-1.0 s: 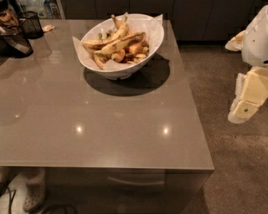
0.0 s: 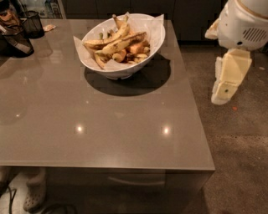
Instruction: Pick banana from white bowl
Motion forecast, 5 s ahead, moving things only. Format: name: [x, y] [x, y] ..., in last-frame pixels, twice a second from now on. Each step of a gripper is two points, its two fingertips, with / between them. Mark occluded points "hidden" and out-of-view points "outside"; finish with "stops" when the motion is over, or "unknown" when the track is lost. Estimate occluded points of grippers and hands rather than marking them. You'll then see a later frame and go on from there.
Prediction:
robot gripper: [218, 102]/[208, 36] [206, 93]/[193, 31] [192, 82]/[179, 24] [178, 70]/[165, 17] [165, 58]/[152, 9] [158, 54]/[145, 4] [144, 49]/[129, 4] [132, 47]/[117, 8] [128, 48]/[117, 16] [129, 49]/[120, 26] [132, 51]/[126, 30]

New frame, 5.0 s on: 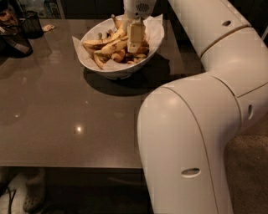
brown-spotted banana: [121, 43] [121, 43] [121, 43] [123, 44] [127, 42] [132, 41] [135, 39] [137, 36] [138, 35] [143, 33] [147, 36]
robot gripper: [132, 51]/[126, 30] [134, 52]/[127, 33] [134, 52]/[128, 36] [134, 51]/[130, 38] [137, 49]/[133, 37] [139, 47]/[136, 37] [141, 46]/[138, 36] [142, 44]/[139, 34] [143, 44]/[140, 33] [149, 44]/[146, 33] [151, 47]/[149, 36]

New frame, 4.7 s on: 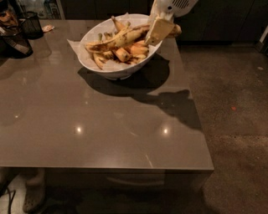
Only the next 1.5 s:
brown-spotted banana: [145, 33] [148, 38] [150, 43] [152, 46]
robot gripper: [151, 43]/[148, 33] [152, 49]/[149, 38] [153, 55]/[150, 43] [153, 59]/[151, 47]

